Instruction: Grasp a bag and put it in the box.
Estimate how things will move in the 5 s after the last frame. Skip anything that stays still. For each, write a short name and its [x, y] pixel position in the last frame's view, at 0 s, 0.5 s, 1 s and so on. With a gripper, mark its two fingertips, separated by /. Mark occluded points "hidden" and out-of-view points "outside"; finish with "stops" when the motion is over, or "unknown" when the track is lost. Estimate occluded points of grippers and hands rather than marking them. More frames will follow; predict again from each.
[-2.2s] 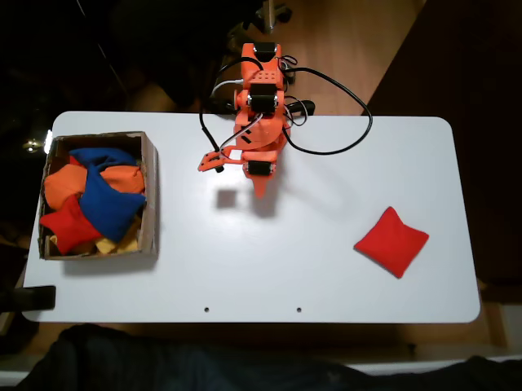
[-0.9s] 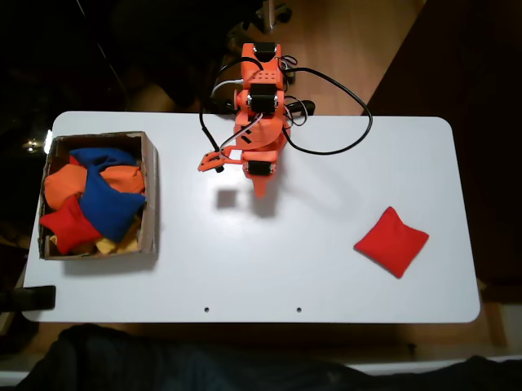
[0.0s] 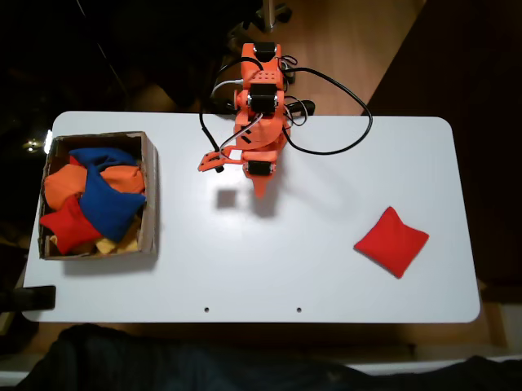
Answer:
gripper: [261, 197]/[261, 197] [261, 197]/[261, 197] [263, 197]/[263, 197] [266, 197]/[266, 197] [269, 197]/[269, 197] [280, 200]/[280, 200] [300, 204]/[300, 204] [324, 210]/[324, 210] [350, 222]/[351, 223] [382, 229]/[384, 231] [403, 233]/[407, 236]

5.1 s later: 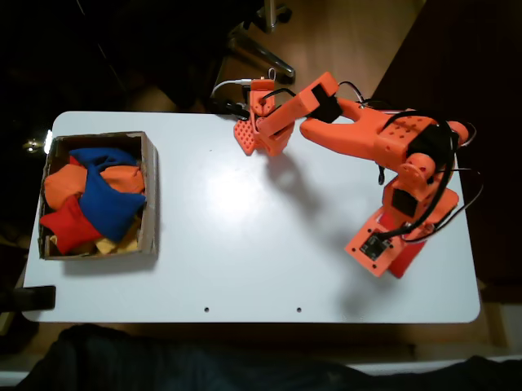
gripper: [404, 231]/[408, 234] [411, 230]/[420, 235] [407, 227]/[432, 235] [396, 226]/[422, 235] [391, 228]/[416, 238] [390, 231]/[415, 242] [387, 229]/[410, 240] [382, 225]/[415, 242] [381, 221]/[427, 249] [373, 221]/[418, 249] [368, 222]/[411, 249]

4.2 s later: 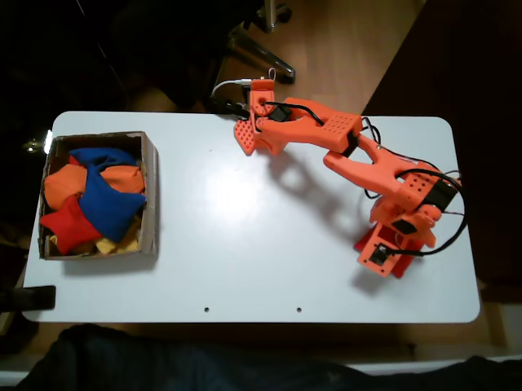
red bean bag: [391, 242] [391, 242] [391, 242] [388, 242] [382, 240] [377, 237] [371, 233] [364, 230] [346, 232] [314, 241] [282, 250]
gripper: [377, 221]/[424, 249] [371, 221]/[415, 249] [367, 222]/[409, 248] [368, 223]/[402, 243] [360, 221]/[389, 238] [355, 221]/[376, 233] [350, 219]/[363, 226] [351, 218]/[359, 222] [355, 217]/[360, 220] [357, 226]/[364, 230] [311, 239]/[317, 245]

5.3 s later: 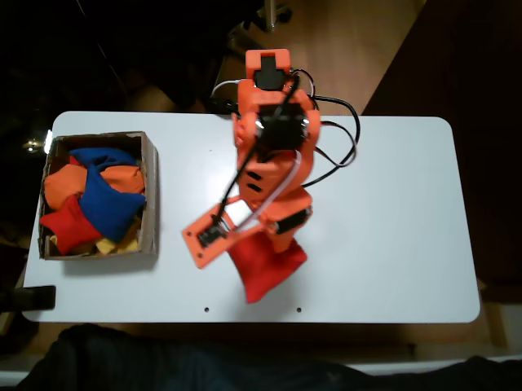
red bean bag: [263, 256] [216, 228] [171, 200] [126, 173] [81, 154] [48, 146] [43, 146] [59, 154] [71, 166] stops
gripper: [267, 237]/[271, 244] [227, 214]/[229, 220] [188, 188]/[187, 192] [151, 169]/[148, 173] [98, 154]/[92, 156] [61, 145]/[54, 147] [56, 146]/[49, 147] [71, 155]/[66, 157] [83, 165]/[66, 172] [89, 165]/[49, 179] [88, 165]/[29, 179]

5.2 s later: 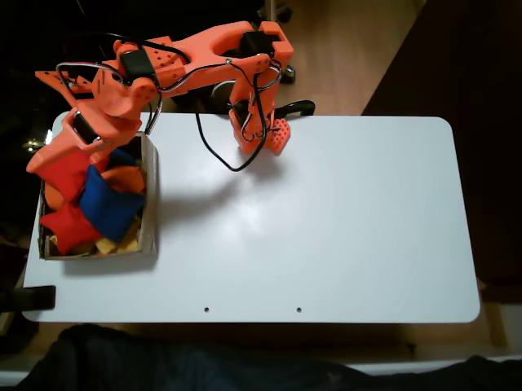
gripper: [92, 165]/[29, 178] [96, 161]/[28, 164] [142, 179]/[90, 183] [199, 197]/[167, 198] [246, 206]/[234, 210] [274, 211]/[274, 215] [275, 205]/[275, 205] [269, 203]/[269, 203] [261, 206]/[261, 206] [257, 203]/[257, 203] [257, 197]/[257, 197]

